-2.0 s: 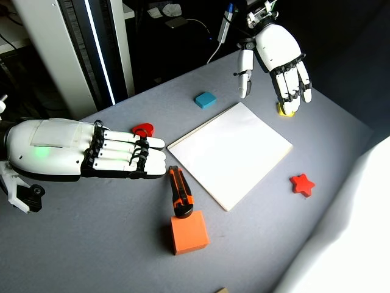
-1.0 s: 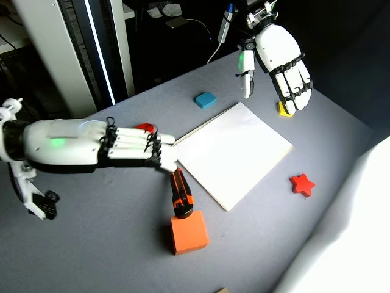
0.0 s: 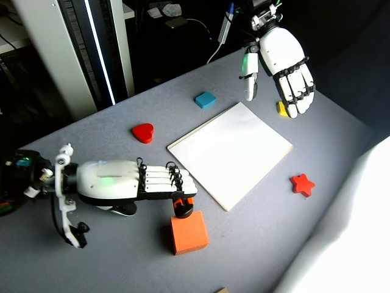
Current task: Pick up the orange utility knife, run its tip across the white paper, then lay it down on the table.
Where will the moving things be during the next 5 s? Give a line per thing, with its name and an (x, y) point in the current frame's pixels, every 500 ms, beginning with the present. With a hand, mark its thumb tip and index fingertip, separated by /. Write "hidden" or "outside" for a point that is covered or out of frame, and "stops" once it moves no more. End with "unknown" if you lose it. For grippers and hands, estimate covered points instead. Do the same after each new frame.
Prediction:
orange cube: (190, 233) (190, 233) (190, 233) (190, 233) (190, 233) (190, 233) (190, 233) (188, 233) (173, 239) stops
left robot hand: (134, 211)/(190, 175) (158, 203)/(212, 162) (159, 203)/(210, 168) (164, 206)/(218, 173) (170, 207)/(223, 175) (175, 205)/(227, 175) (176, 206)/(225, 180) (178, 205)/(211, 192) (178, 204)/(186, 197) (174, 205)/(182, 196) (166, 205)/(175, 195)
right robot hand: (249, 101)/(293, 117) (247, 101)/(290, 118) (239, 103)/(282, 121) stops

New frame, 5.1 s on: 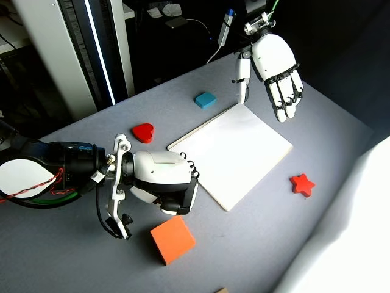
orange and black utility knife: hidden hidden hidden hidden hidden (169, 154) (161, 145) (144, 152) (143, 161) (199, 160) hidden
left robot hand: (165, 204)/(173, 195) (159, 198)/(169, 190) (156, 199)/(165, 189) (157, 203)/(164, 190) (162, 197)/(173, 185) (174, 184)/(197, 172) (152, 171)/(161, 176) (127, 177)/(144, 185) (126, 186)/(142, 195) (197, 192)/(208, 181) (219, 172)/(227, 163)

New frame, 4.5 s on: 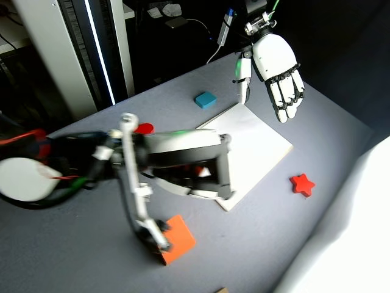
orange and black utility knife: (199, 160) hidden hidden hidden hidden hidden hidden (186, 161) (162, 167) (138, 173) (137, 175)
left robot hand: (197, 192)/(208, 181) (219, 172)/(227, 163) (241, 153)/(246, 145) (250, 144)/(255, 136) (242, 148)/(248, 141) (228, 156)/(235, 149) (204, 167)/(214, 161) (180, 178)/(193, 174) (149, 189)/(162, 189) (128, 196)/(146, 200) (127, 194)/(162, 203)

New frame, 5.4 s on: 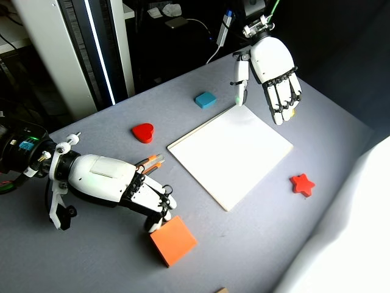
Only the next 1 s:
orange and black utility knife: (136, 176) (136, 186) (136, 186)
left robot hand: (127, 192)/(175, 206) (129, 189)/(183, 186) (135, 151)/(171, 195)

